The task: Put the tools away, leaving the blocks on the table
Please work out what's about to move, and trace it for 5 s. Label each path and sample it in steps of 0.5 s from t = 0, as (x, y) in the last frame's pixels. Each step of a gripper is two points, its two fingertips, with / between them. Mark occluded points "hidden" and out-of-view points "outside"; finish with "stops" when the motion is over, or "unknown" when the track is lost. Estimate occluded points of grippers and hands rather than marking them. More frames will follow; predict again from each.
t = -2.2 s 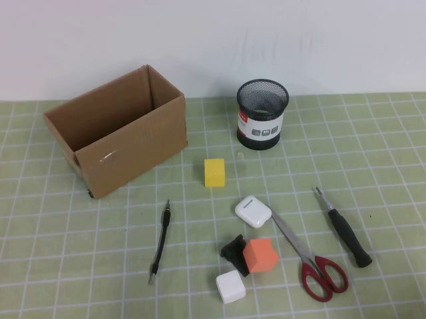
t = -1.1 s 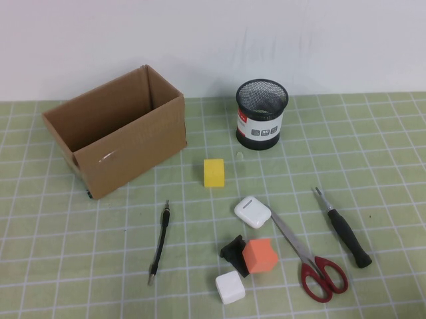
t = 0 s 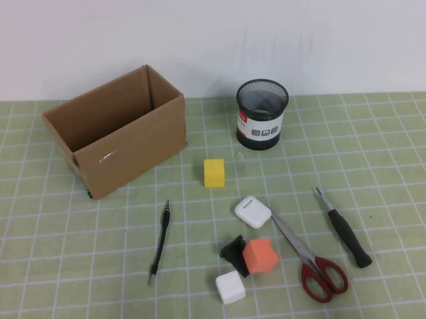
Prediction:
black-handled screwdriver: (345, 230) (345, 230) (345, 230) (345, 230) (345, 230) (345, 230) (334, 190) (300, 93) (269, 53) (266, 76) (263, 87)
robot's right gripper: outside outside outside (423, 166)/(423, 166) (352, 202)/(365, 191) (334, 220)/(348, 210) (331, 215)/(339, 210) (285, 63)/(294, 59) (262, 44)/(270, 42) (257, 67)/(268, 64) (257, 71)/(269, 68)

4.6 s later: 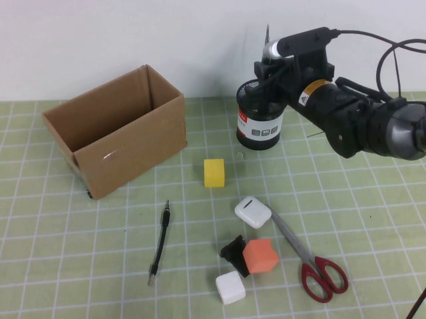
black-handled screwdriver: (266, 80) (262, 89) (258, 99) stops
red-handled scissors: (313, 262) (313, 262) (313, 262) (313, 262) (313, 262) (313, 261) (319, 255) (294, 144) (178, 63) (154, 88) (130, 113)
robot's right gripper: (257, 67)/(268, 64) (258, 71)/(270, 68) (281, 68)/(293, 63) (308, 189)/(319, 181) (291, 231)/(301, 223) (290, 249)/(300, 241) (296, 241)/(299, 238) (276, 122)/(279, 120) (164, 26)/(168, 24) (126, 58)/(130, 55) (123, 66)/(133, 57)

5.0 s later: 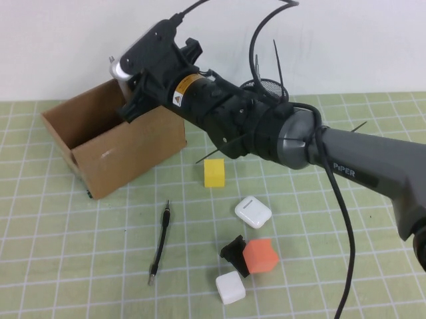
robot's right gripper: (123, 66)/(133, 57) (138, 58)/(146, 49) (202, 6)/(202, 6) (307, 88)/(307, 88) (347, 92)/(347, 91) outside outside outside stops

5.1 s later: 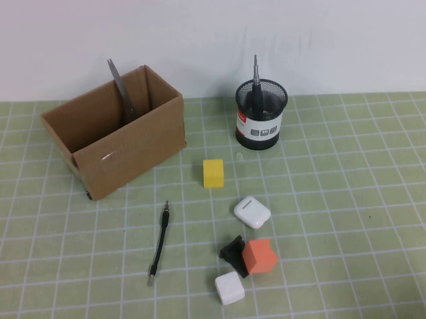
thin black flexible screwdriver shaft: (160, 242) (160, 242) (160, 242) (160, 242) (160, 242) (159, 240) (171, 203) (209, 125) (253, 58) (254, 74) (255, 89)
robot's left gripper: outside outside (31, 197)/(31, 197) (132, 195)/(132, 195) (156, 207)/(173, 212) (161, 223)/(179, 227) (174, 213)/(177, 214) (230, 58)/(234, 59) (257, 28)/(261, 29) (252, 45)/(269, 47) (231, 4)/(231, 4)

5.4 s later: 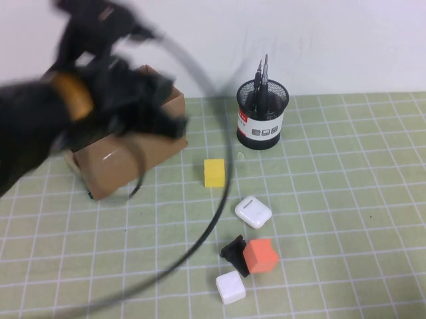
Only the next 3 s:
robot's left gripper: (166, 87)/(166, 87) (1, 162)/(1, 162) outside outside outside outside unknown

